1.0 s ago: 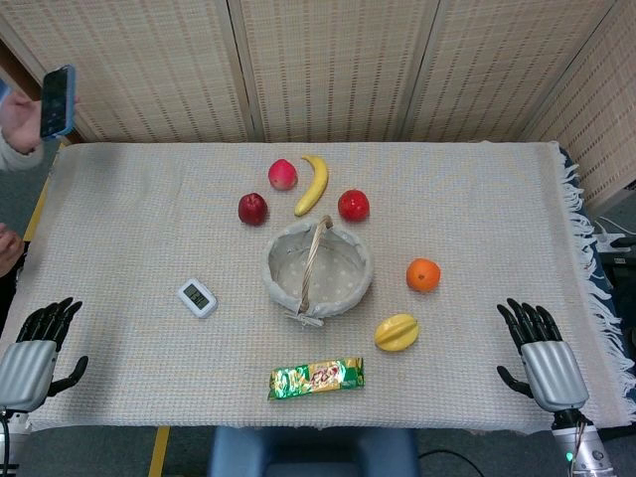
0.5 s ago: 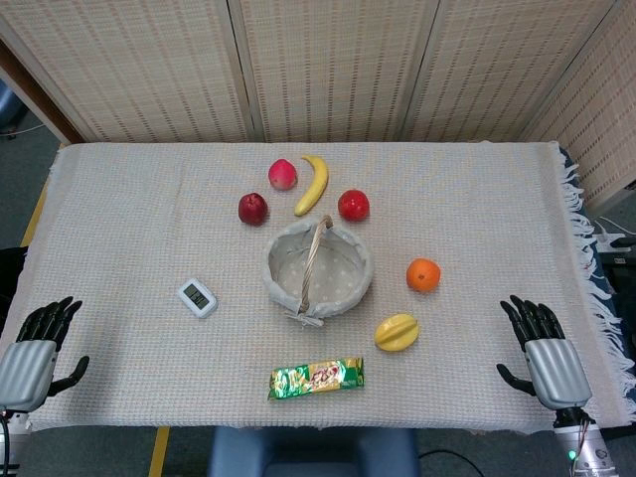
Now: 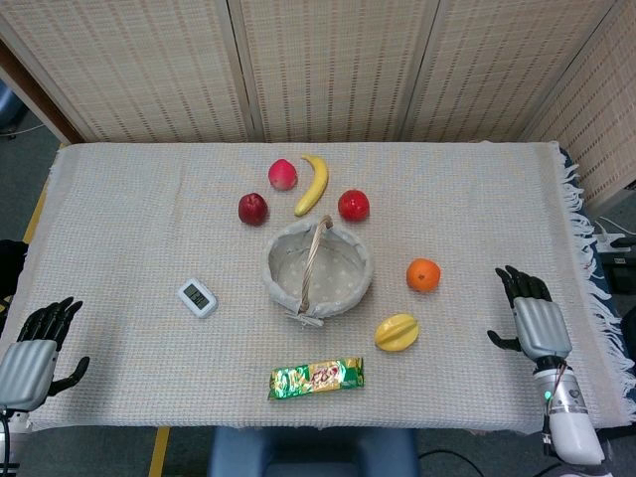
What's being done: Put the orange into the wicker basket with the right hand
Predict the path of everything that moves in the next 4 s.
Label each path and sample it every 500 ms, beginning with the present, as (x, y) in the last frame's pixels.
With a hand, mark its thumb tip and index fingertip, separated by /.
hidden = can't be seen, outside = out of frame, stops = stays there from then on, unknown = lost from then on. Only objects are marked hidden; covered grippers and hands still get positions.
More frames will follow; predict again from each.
orange: (423, 275) (423, 275) (423, 275) (417, 277) (417, 268) (384, 264) (349, 274) (300, 279) (298, 270)
right robot hand: (489, 332)/(497, 269) (438, 306)/(444, 249) (422, 302)/(426, 247) (406, 294)/(413, 242) (401, 281)/(410, 233) (368, 279)/(373, 235) (335, 290)/(334, 251) (340, 287)/(343, 230) (387, 296)/(390, 232)

